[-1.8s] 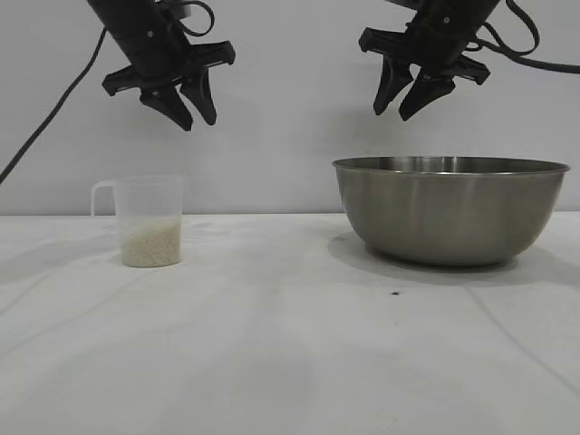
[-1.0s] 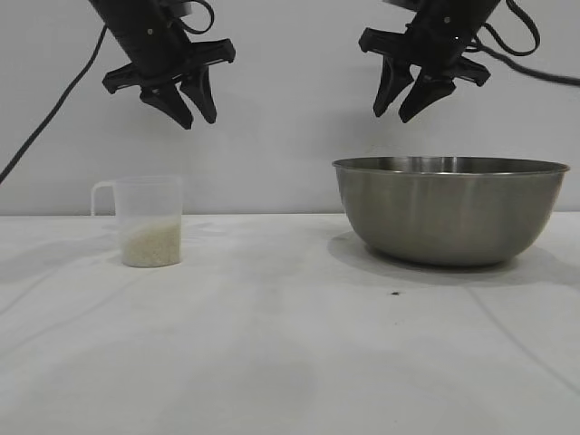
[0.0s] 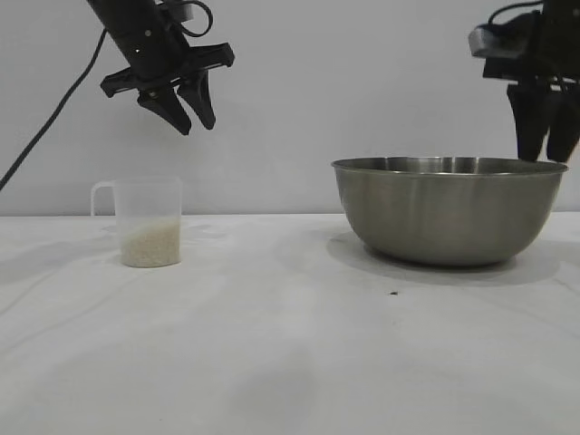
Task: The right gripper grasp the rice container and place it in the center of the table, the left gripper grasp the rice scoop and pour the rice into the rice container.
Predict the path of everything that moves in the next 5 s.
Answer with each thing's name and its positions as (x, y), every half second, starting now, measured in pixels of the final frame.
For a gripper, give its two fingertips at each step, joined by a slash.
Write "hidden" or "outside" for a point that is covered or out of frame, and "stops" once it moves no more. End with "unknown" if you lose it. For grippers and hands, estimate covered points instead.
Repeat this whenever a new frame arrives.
steel bowl: (449, 208) (418, 215) (387, 222) (356, 229) stops
left gripper: (186, 134)/(210, 129) (180, 122)/(204, 117) (174, 110)/(198, 105) (169, 98)/(192, 93) (151, 85)/(176, 81) (91, 80)/(119, 79) (36, 148)/(72, 152) (28, 190)/(63, 193) (38, 238)/(79, 235) (68, 261)/(108, 252) (82, 256)/(109, 246)
right gripper: (528, 163)/(557, 163) (496, 130)/(530, 135) (463, 97)/(502, 107) (431, 64)/(475, 79) outside outside outside outside outside outside outside

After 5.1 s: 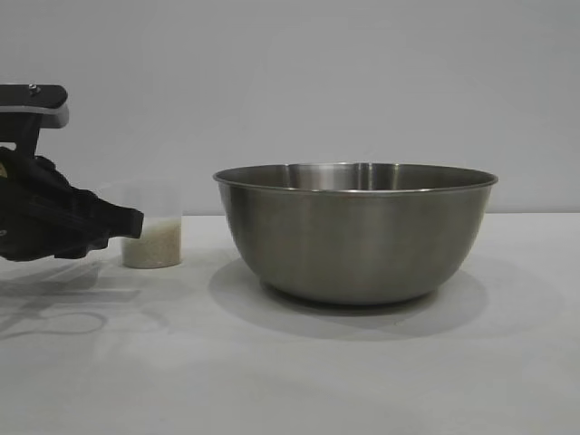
clear plastic measuring cup: (147, 220) (157, 220) (199, 178) (242, 136) (280, 100) (301, 92) (314, 92) (297, 76) (191, 104) (155, 180) (146, 230)
left gripper: (83, 255)/(107, 245) (111, 226)/(127, 218) (172, 166)/(188, 157) (233, 107)/(248, 95) (288, 58)/(304, 46) (318, 45)/(340, 38) (332, 45)/(358, 38) (291, 32)/(309, 22) (166, 89)/(181, 85) (118, 171)/(133, 167) (74, 238)/(108, 231)

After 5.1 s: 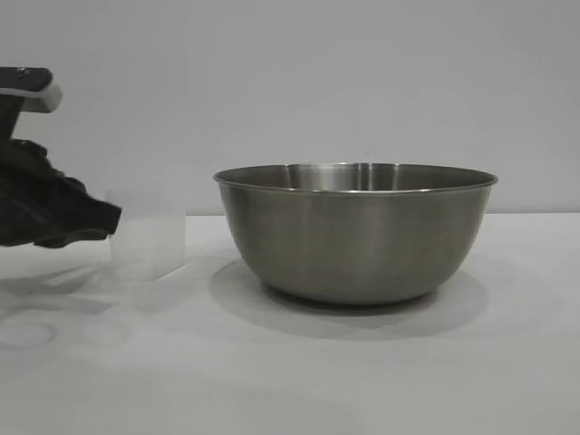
left gripper: (63, 245)/(105, 237) (29, 182)/(71, 179) outside outside outside outside outside outside outside outside outside

